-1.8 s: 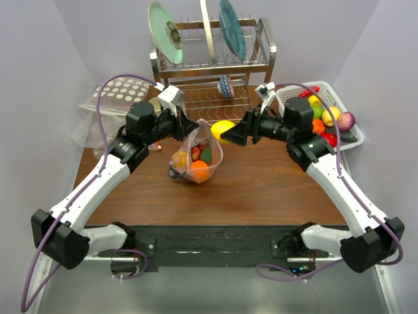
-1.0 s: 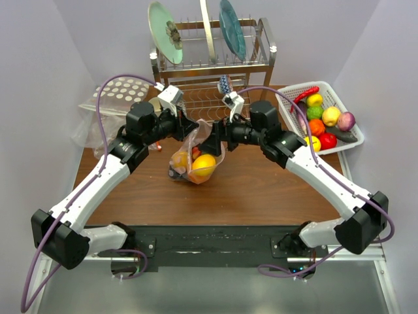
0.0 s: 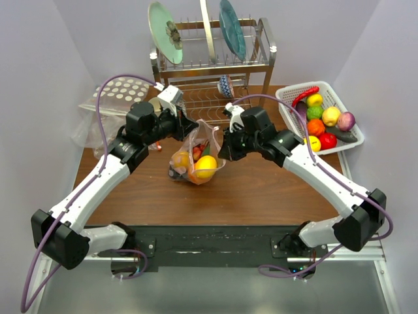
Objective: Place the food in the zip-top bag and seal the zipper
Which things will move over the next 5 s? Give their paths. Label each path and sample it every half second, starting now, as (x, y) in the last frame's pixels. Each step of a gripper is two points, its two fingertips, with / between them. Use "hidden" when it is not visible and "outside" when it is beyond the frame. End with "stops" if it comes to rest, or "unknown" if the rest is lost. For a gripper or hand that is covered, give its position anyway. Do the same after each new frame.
clear zip-top bag of fruit: (198, 156) (231, 148) (190, 147) (197, 150) (202, 152) stops
yellow lemon: (206, 167) (219, 154) (174, 143) (181, 147) (186, 149) stops
red chili pepper: (302, 96) (302, 96) (302, 96) (302, 96) (302, 96) (302, 96) (301, 96) (299, 97) (298, 97) (306, 79) (280, 95)
robot's left gripper: (198, 123)/(198, 123) (202, 124)/(202, 124) (192, 120)/(192, 120) stops
robot's right gripper: (220, 155)/(220, 155) (235, 117)/(235, 117) (233, 129)/(233, 129) (223, 142)/(233, 138) (260, 117)/(270, 117) (301, 99)/(311, 105) (305, 96)/(311, 107) (303, 91)/(307, 101) (304, 90)/(306, 95) (319, 65)/(322, 70) (288, 77)/(291, 80)

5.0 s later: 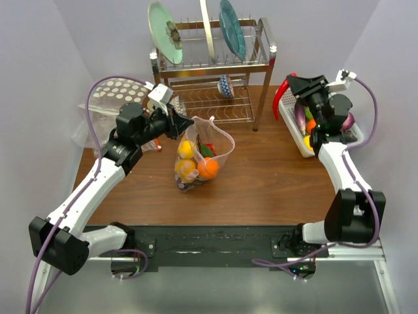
clear zip-top bag of fruit: (202, 152) (203, 152) (208, 151) (217, 152) (220, 151) (220, 148) (218, 146) (212, 153) (202, 169) (203, 175) (201, 173)
yellow lemon: (186, 149) (187, 149) (198, 146) (219, 143) (221, 140) (223, 140) (218, 137) (213, 142) (208, 156) (212, 162) (213, 163)
red chili pepper: (281, 94) (256, 106) (237, 115) (232, 123) (224, 125) (224, 130) (224, 143) (218, 159) (206, 178) (204, 184) (201, 182)
robot's left gripper: (193, 120)/(193, 120) (193, 120)/(193, 120) (205, 120)/(205, 120) (217, 117)/(217, 117) (225, 117)/(225, 117) (224, 108)/(224, 108) (223, 109)/(223, 109) (218, 116)/(218, 116) (209, 137)/(209, 137) stops
robot's right gripper: (288, 77)/(291, 80) (247, 94)/(249, 92) (240, 103)/(240, 99) (234, 110)/(233, 106) (226, 116)/(224, 109) (221, 122)/(221, 116) (220, 144)/(225, 125) (233, 149)/(240, 134) (230, 168)/(234, 156) (227, 172)/(228, 161) (218, 170)/(218, 163)

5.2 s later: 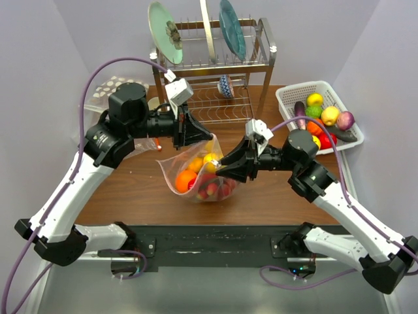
clear zip-top bag of fruit: (199, 172) (201, 172) (205, 181) (207, 187) stops
yellow lemon: (212, 162) (212, 163) (216, 175) (220, 179) (219, 178) stops
robot's left gripper: (213, 135)/(213, 135) (210, 134)/(210, 134) (195, 138)/(205, 148) (194, 132)/(203, 151) (215, 150)/(216, 169) (219, 166)/(218, 181) (210, 157)/(212, 172) (211, 163)/(212, 168) (212, 166)/(212, 166) stops
robot's right gripper: (216, 172)/(216, 164) (216, 162)/(216, 162) (217, 172)/(217, 172) (217, 172)/(217, 172) (217, 172)/(217, 172) (217, 173)/(217, 173) (217, 173)/(217, 173) (219, 171)/(219, 171) (216, 175)/(223, 163) (219, 176)/(223, 163) (216, 173)/(218, 168)

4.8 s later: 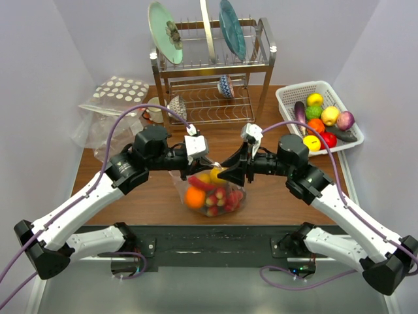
clear zip-top bag of fruit: (209, 188) (208, 188) (207, 188) (207, 188) (214, 188) (224, 184) (240, 173) (253, 167) (252, 163) (249, 151) (248, 133)
yellow lemon: (219, 175) (219, 177) (219, 178) (219, 178) (225, 178) (233, 172) (246, 165) (258, 160) (259, 157) (259, 149) (257, 135)
red chili pepper: (202, 184) (203, 186) (203, 186) (203, 186) (208, 184) (218, 180) (235, 170) (249, 163) (249, 157) (246, 144) (244, 127)
robot's left gripper: (213, 165)/(213, 165) (213, 163)/(214, 169) (215, 156)/(217, 170) (219, 163)/(220, 169) (220, 165)/(220, 165) (219, 162)/(219, 162) (218, 160)/(218, 160) (217, 159)/(217, 160) (216, 152)/(216, 152) (215, 122)/(215, 122) (215, 97)/(216, 97)
robot's right gripper: (217, 175)/(220, 165) (217, 171)/(217, 171) (217, 173)/(217, 173) (217, 173)/(217, 173) (223, 169)/(223, 169) (241, 157)/(241, 157) (266, 145)/(266, 145) (291, 139)/(291, 139) (290, 137)/(290, 137) (279, 122)/(279, 122) (279, 100)/(279, 100)

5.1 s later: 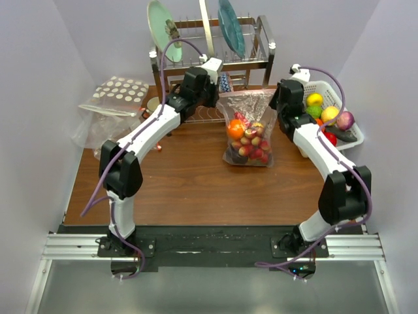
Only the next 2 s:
robot's left gripper: (213, 95)/(218, 96) (201, 97)/(215, 101) (185, 101)/(202, 107) (157, 131)/(179, 140) (157, 144)/(178, 153)
robot's right gripper: (276, 95)/(279, 96) (276, 87)/(292, 92) (280, 106)/(304, 112) (287, 138)/(311, 143) (288, 149)/(311, 155)

